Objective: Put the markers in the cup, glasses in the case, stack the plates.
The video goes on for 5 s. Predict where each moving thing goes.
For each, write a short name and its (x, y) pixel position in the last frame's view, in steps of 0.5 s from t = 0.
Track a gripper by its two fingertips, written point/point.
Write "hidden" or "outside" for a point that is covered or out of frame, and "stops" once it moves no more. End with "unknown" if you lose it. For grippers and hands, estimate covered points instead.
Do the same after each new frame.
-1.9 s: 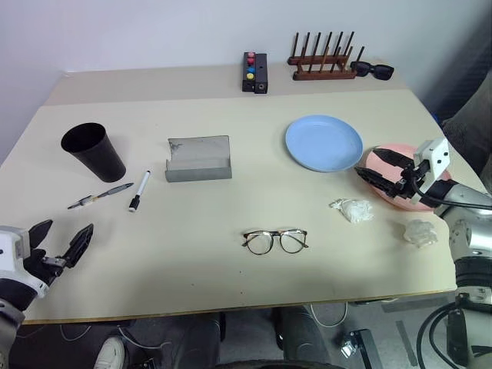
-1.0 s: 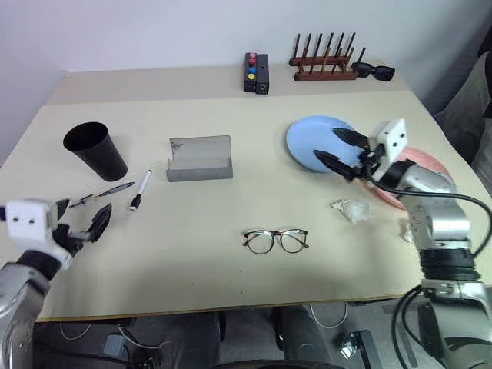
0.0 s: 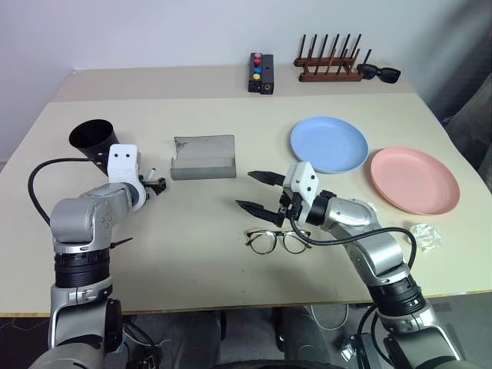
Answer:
white marker with black cap: (140, 191) (145, 189) (143, 142) (71, 84) hidden hidden hidden hidden hidden hidden hidden
clear pen with grey cap: (100, 196) (100, 196) (100, 196) (100, 196) (100, 196) (100, 196) (99, 196) (96, 196) (96, 200) (122, 211) (89, 107)
left gripper: (132, 177)/(162, 181) (145, 184)/(154, 183) (141, 138)/(146, 138) (68, 83)/(75, 82) (58, 97)/(80, 94) (52, 101)/(89, 99) (49, 120)/(95, 127) (75, 173)/(107, 188) (103, 192)/(115, 199) (134, 197)/(138, 202) (87, 89)/(92, 91)
right gripper: (235, 201)/(248, 173) (230, 201)/(243, 174) (224, 200)/(238, 173) (216, 189)/(232, 163) (215, 184)/(233, 157) (215, 181)/(232, 155) (214, 180)/(231, 154) (210, 179)/(228, 153) (210, 180)/(227, 153) (210, 183)/(226, 156) (210, 171)/(228, 145)

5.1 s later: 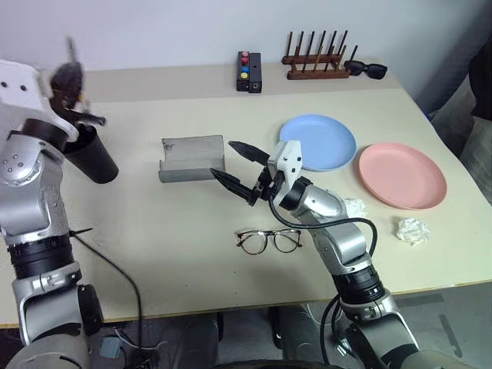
clear pen with grey cap: (79, 81) (47, 88) hidden hidden (100, 146) stops
grey glasses case: (197, 159) (197, 159) (197, 159) (197, 159) (197, 159) (194, 160) (197, 165) (202, 171) (211, 199) (213, 205) (213, 206)
left gripper: (73, 62)/(79, 64) (35, 77)/(52, 76) (31, 91)/(72, 89) (50, 83)/(98, 85) (151, 146)/(174, 165) (180, 168)/(193, 188) (188, 180)/(194, 190) (195, 190)/(199, 195) (200, 220)/(204, 226) (204, 216)/(207, 239) (214, 192)/(219, 216)
right gripper: (210, 168)/(228, 142) (205, 172)/(222, 144) (205, 172)/(223, 144) (205, 171)/(224, 144) (220, 174)/(237, 147) (223, 176)/(239, 150) (222, 177)/(239, 151) (221, 178)/(238, 151) (234, 203)/(247, 175) (244, 208)/(253, 180) (278, 224)/(283, 193)

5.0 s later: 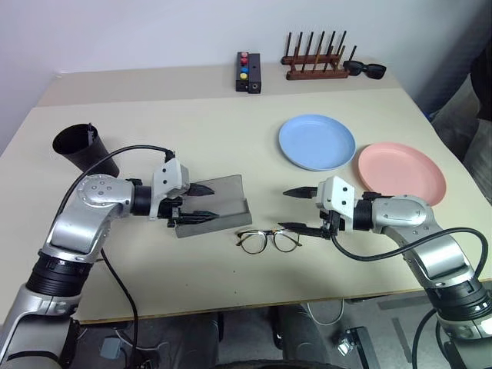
dark-rimmed eyeglasses: (275, 241) (275, 241) (275, 241) (275, 241) (275, 239) (271, 232) (244, 208) (220, 198) (221, 209) stops
left gripper: (214, 192)/(219, 216) (254, 211)/(257, 235) (216, 215)/(221, 240) (200, 219)/(206, 244) (200, 214)/(208, 239) (187, 208)/(196, 232) (155, 204)/(168, 224) (146, 210)/(160, 230) (144, 214)/(158, 233) (144, 209)/(158, 228) (141, 173)/(154, 185)
right gripper: (278, 224)/(283, 193) (291, 238)/(293, 207) (278, 240)/(278, 217) (273, 239)/(271, 222) (272, 232)/(271, 229) (269, 226)/(269, 223) (242, 202)/(242, 199) (218, 191)/(218, 188) (218, 203)/(218, 200) (222, 213)/(216, 190) (222, 190)/(221, 171)

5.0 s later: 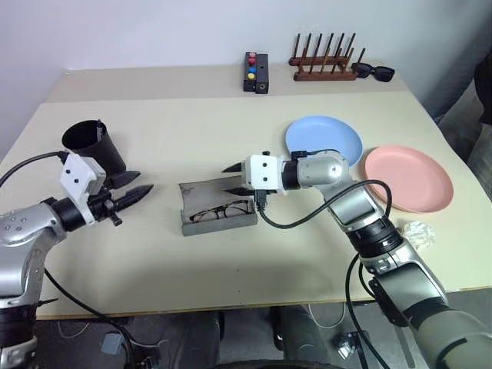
grey glasses case: (218, 205) (219, 211) (219, 216) (224, 226) stops
blue plate: (324, 143) (324, 143) (324, 143) (324, 143) (324, 143) (324, 143) (325, 142) (358, 117) (420, 166) (414, 174) (411, 177)
left gripper: (141, 173)/(154, 185) (171, 182)/(179, 190) (201, 191)/(204, 194) (217, 211)/(219, 216) (214, 201)/(216, 204) (213, 204)/(215, 208) (221, 209)/(222, 213) (231, 200)/(233, 204) (241, 199)/(243, 203) (236, 202)/(238, 206) (238, 202)/(239, 206)
right gripper: (222, 190)/(221, 171) (237, 191)/(236, 181) (251, 193)/(251, 190) (254, 192)/(254, 189) (264, 189)/(264, 184) (295, 176)/(296, 170) (317, 171)/(320, 163) (342, 159)/(344, 151) (402, 200)/(406, 191) (379, 203)/(389, 179) (345, 214)/(354, 196)

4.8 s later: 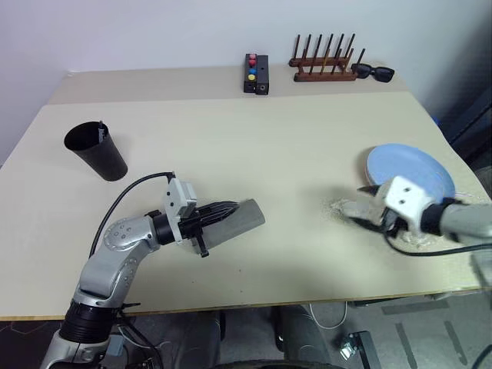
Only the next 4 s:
crumpled white tissue: (353, 210) (354, 208) (382, 155) (397, 173) (410, 188) stops
crumpled white paper ball: (420, 233) (420, 233) (420, 233) (420, 233) (420, 233) (419, 230) (409, 179) (394, 165) (384, 165)
left gripper: (238, 202)/(239, 206) (238, 202)/(240, 206) (240, 200)/(241, 204) (251, 196)/(253, 200) (263, 194)/(264, 198) (263, 199)/(264, 203) (260, 201)/(261, 205) (238, 194)/(240, 197) (206, 186)/(208, 189)
right gripper: (345, 216)/(357, 189) (344, 212)/(349, 207) (369, 159)/(373, 155) (386, 192)/(400, 180) (401, 228)/(422, 211) (414, 232)/(423, 225) (409, 182)/(415, 176) (397, 172)/(413, 160) (379, 167)/(401, 151)

